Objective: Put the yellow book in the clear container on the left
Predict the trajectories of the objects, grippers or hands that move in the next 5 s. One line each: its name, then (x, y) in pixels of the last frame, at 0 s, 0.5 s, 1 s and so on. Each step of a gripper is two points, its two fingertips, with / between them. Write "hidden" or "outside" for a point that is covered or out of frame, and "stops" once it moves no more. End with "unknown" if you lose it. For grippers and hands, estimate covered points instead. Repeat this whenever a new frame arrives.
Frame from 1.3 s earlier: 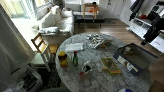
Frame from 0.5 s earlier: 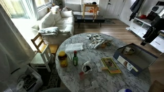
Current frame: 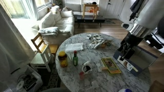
small wooden block: (105, 68) (105, 68) (105, 68) (105, 68) (105, 68) (105, 68) (105, 68) (103, 68) (100, 68) stops
gripper: (119, 51)/(121, 60) (111, 61)/(115, 70) (112, 62)/(116, 71) (111, 67)/(117, 76) (107, 66)/(112, 74) (104, 64)/(108, 72) (103, 65)/(106, 71) (102, 67)/(103, 69) (99, 66)/(100, 69) (103, 60)/(102, 66) (109, 60)/(105, 67)

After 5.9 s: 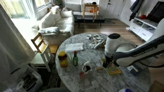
yellow book: (111, 66) (111, 66) (111, 66) (111, 66) (111, 66) (111, 65) (110, 63) (109, 57) (107, 48) (98, 46) (89, 48)
gripper: (110, 62)/(105, 67) (112, 63)/(106, 68) (113, 63)/(107, 68) (113, 63)/(109, 66) (115, 60)/(110, 65) (113, 63)/(112, 64) (111, 60)/(110, 60) (111, 50)/(111, 50) (109, 43)/(109, 43) (100, 40)/(100, 40) (92, 40)/(92, 40)

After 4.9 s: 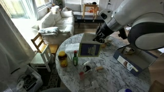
yellow book: (91, 47) (85, 50) (77, 54) (66, 60) (65, 64) (65, 62) (65, 61) (66, 60) (69, 60) (71, 60) (71, 62)
gripper: (94, 40)/(94, 40) (92, 40)/(92, 40) (80, 47)/(80, 47) (74, 48)/(74, 48) (70, 51)/(70, 51) (72, 51)/(72, 51) (71, 49)/(71, 49) (71, 49)/(72, 49) (75, 48)/(75, 48) (77, 43)/(77, 43) (76, 46)/(76, 46)

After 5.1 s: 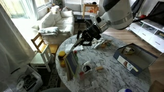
yellow book: (71, 62) (69, 60) (67, 56) (65, 53) (65, 53) (65, 53) (64, 53) (64, 54) (63, 56) (64, 59) (66, 57)
gripper: (75, 47)/(75, 47) (72, 47)/(72, 48) (70, 44)/(70, 44) (70, 44)/(70, 44) (70, 46)/(70, 46) (69, 44)/(69, 44) (69, 46)/(69, 46) (67, 46)/(67, 46) (66, 48)/(66, 48) (65, 50)/(65, 51) (69, 50)/(69, 50)

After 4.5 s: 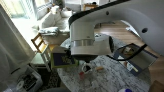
yellow book: (64, 59) (66, 57) (66, 57) (66, 56) (65, 55) (65, 54) (67, 55) (70, 57) stops
green bottle with red cap: (77, 59) (78, 59) hidden hidden hidden (78, 58) (79, 58) (80, 58) stops
gripper: (65, 51)/(65, 51) (69, 50)/(69, 50) (69, 51)/(69, 51) (69, 54)/(69, 54) (67, 52)/(67, 52) (68, 52)/(68, 52) (69, 53)/(68, 53) (71, 53)/(68, 56) (73, 54)/(68, 59) (75, 54)/(70, 59) (75, 54)/(69, 61)

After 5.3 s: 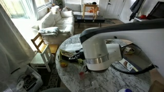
yellow book: (71, 57) (71, 57) (71, 57) (71, 57) (71, 57) hidden hidden hidden hidden hidden (75, 59)
gripper: (76, 52)/(69, 59) (73, 52)/(66, 58) (72, 53)/(64, 57) (72, 53)/(64, 57) (66, 55)/(57, 60) (65, 54)/(56, 59) (64, 54)/(54, 60) (64, 54)/(55, 60) (66, 52)/(57, 59) (66, 50)/(57, 56) (69, 43)/(60, 49)

